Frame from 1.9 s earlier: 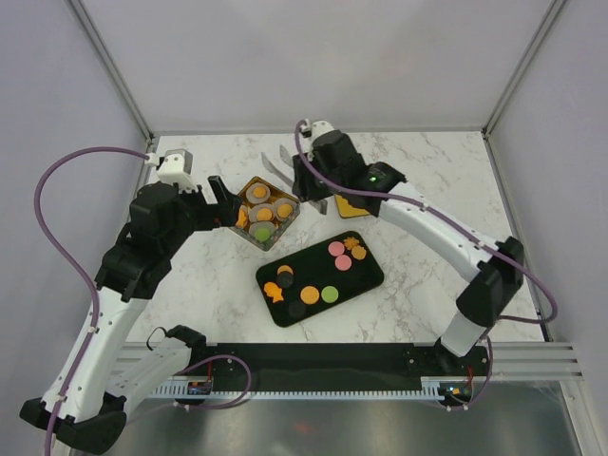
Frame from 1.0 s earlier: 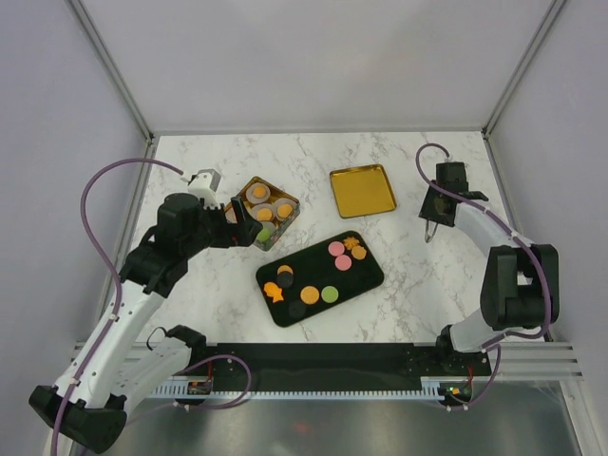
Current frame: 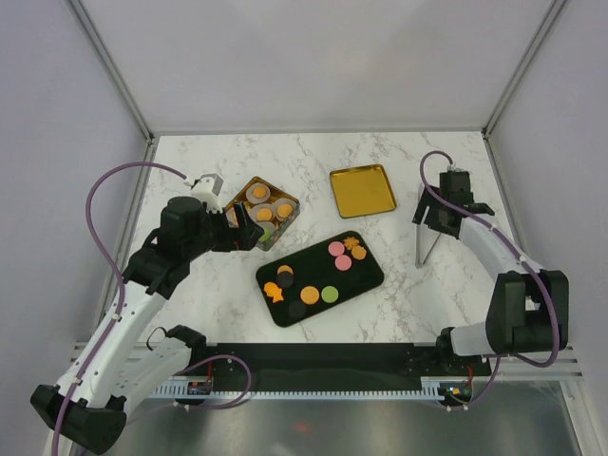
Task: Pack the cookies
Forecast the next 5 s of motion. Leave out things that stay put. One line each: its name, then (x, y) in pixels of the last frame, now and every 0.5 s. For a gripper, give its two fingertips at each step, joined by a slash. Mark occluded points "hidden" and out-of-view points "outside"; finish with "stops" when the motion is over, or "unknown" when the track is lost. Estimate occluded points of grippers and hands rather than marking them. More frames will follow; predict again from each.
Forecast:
green Christmas tin lid with gold inside: (362, 191) (362, 191) (360, 191) (355, 184) (335, 165) (316, 180) (312, 187) (307, 190) (304, 193) (302, 191) (298, 194)
robot's left gripper: (232, 229)/(262, 229) (236, 224)/(266, 223) (240, 222)/(269, 220) (263, 212)/(289, 207) (275, 189)/(299, 180) (281, 181)/(299, 172) (288, 183)/(288, 183) (282, 187)/(283, 187) (279, 190)/(280, 189) (277, 187)/(277, 186) (271, 191)/(278, 185)
robot's right gripper: (418, 220)/(444, 229) (384, 181)/(399, 183) (383, 189)/(390, 190) (383, 187)/(383, 187) (369, 164)/(369, 164) (345, 182)/(345, 182) (340, 188)/(344, 189) (312, 210)/(336, 193) (297, 243)/(314, 217) (299, 225)/(310, 207) (301, 212)/(302, 210)

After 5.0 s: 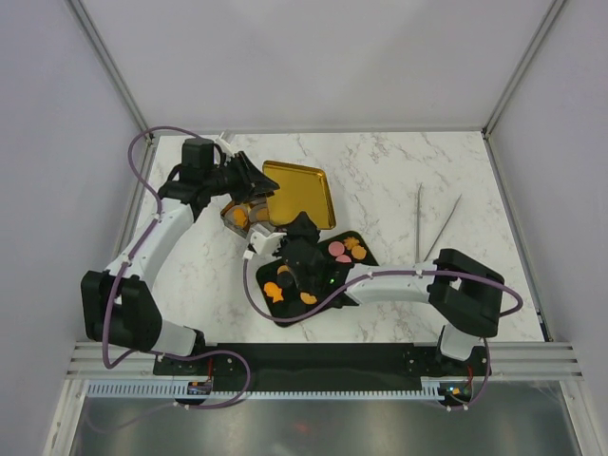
green Christmas tin lid with gold inside: (298, 195) (300, 186) (280, 166) (276, 188) (277, 182) (281, 185) (281, 193) (281, 204) (284, 204) (294, 206) (300, 204)
square cookie tin: (260, 213) (260, 213) (260, 213) (260, 213) (264, 215) (282, 215) (285, 214) (285, 214) (287, 214) (295, 213) (301, 212)
robot's left gripper: (273, 190)/(277, 186) (230, 156)/(247, 138) (201, 170)/(212, 156) (212, 203)/(216, 199) (223, 222)/(224, 220) (245, 228)/(246, 227) (228, 224)/(228, 223) (223, 200)/(238, 182) (248, 205)/(263, 188) (255, 207)/(270, 191) (264, 202)/(280, 188)
robot's right gripper: (301, 213)/(302, 211) (302, 206)/(303, 204) (278, 182)/(280, 180) (276, 193)/(278, 193) (280, 184)/(282, 185) (288, 187)/(289, 188) (288, 193)/(289, 194) (289, 204)/(290, 205) (293, 204)/(294, 206) (302, 204)/(302, 205) (310, 203)/(310, 204)

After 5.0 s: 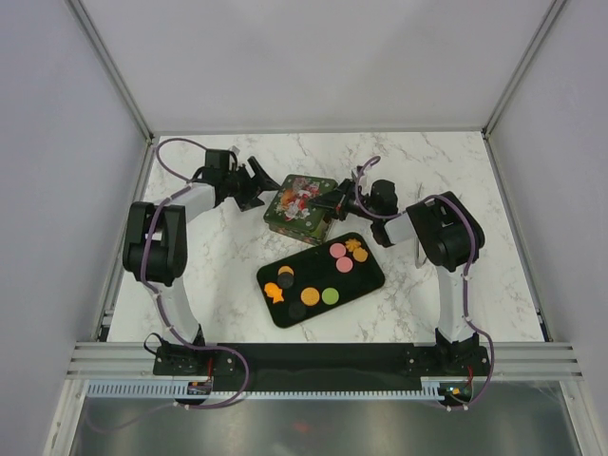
robot's left gripper: (264, 202)/(280, 188) (273, 203)/(290, 190) (277, 201)/(295, 190) (280, 199)/(300, 191) (279, 198)/(300, 192) (277, 197)/(299, 192) (278, 197)/(300, 193) (275, 196)/(299, 192) (277, 197)/(301, 192) (277, 198)/(300, 192) (270, 198)/(293, 191)
robot's right gripper: (310, 203)/(311, 204) (321, 211)/(323, 215) (338, 210)/(340, 216) (341, 209)/(348, 218) (325, 198)/(337, 208) (323, 198)/(335, 207) (324, 203)/(334, 210) (318, 205)/(333, 212) (319, 222)/(331, 227) (320, 223)/(328, 226) (313, 222)/(322, 224)

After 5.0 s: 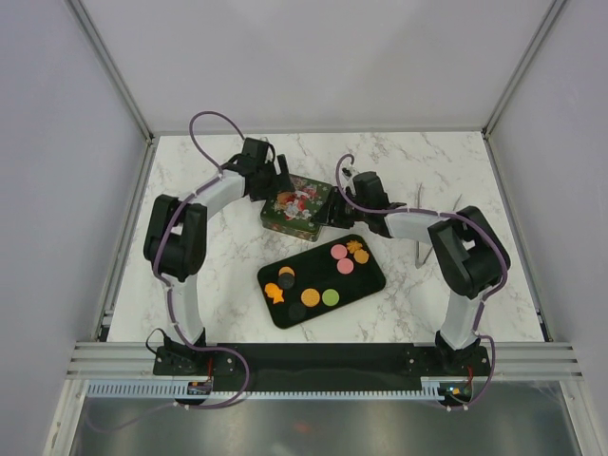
green Christmas tin lid with gold inside: (297, 203) (293, 208) (290, 209) (285, 208) (284, 203) (291, 201) (299, 203) stops
square cookie tin: (297, 208) (293, 213) (290, 214) (285, 213) (284, 209) (291, 207) (300, 209) stops
robot's left gripper: (271, 198)/(294, 191) (266, 204)/(289, 195) (265, 206)/(287, 197) (263, 205)/(284, 194) (256, 201)/(277, 188) (263, 204)/(283, 190) (269, 207)/(290, 194) (268, 207)/(290, 195) (268, 207)/(290, 195) (267, 207)/(289, 195) (254, 182)/(279, 172)
robot's right gripper: (313, 222)/(322, 224) (306, 228)/(319, 229) (303, 232)/(316, 235) (300, 231)/(313, 233) (298, 221)/(311, 222) (311, 213)/(323, 214) (327, 209)/(337, 211) (315, 206)/(317, 207) (311, 230)/(311, 230) (313, 219)/(314, 219) (328, 173)/(345, 176)

